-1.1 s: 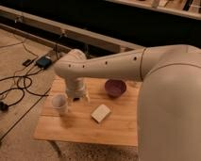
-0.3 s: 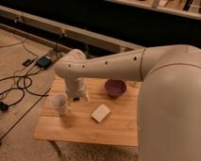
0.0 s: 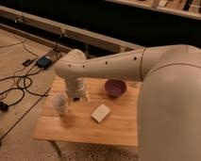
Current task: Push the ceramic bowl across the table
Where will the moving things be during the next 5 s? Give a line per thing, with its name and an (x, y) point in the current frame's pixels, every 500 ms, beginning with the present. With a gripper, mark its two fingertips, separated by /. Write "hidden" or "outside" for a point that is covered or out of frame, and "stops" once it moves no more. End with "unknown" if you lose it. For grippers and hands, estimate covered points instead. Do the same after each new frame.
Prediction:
robot's right gripper: (70, 106)/(90, 104) (70, 106)/(90, 104) (70, 106)/(90, 104) (70, 106)/(90, 104) (70, 106)/(90, 104) (70, 106)/(90, 104) (70, 106)/(90, 104) (73, 105)/(92, 103) (83, 105)/(100, 104) (93, 105)/(110, 105) (101, 104)/(117, 105)

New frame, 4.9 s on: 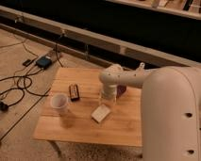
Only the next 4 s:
purple ceramic bowl: (115, 88) (115, 88) (112, 84) (109, 80) (106, 76) (101, 72) (99, 68) (99, 66) hidden
robot's right gripper: (99, 104)/(115, 105) (110, 103)/(125, 104) (108, 99)/(123, 99) (105, 94)/(119, 91) (101, 87)/(114, 83) (97, 80)/(109, 77) (95, 77)/(107, 73) (97, 70)/(110, 69) (98, 69)/(111, 68)

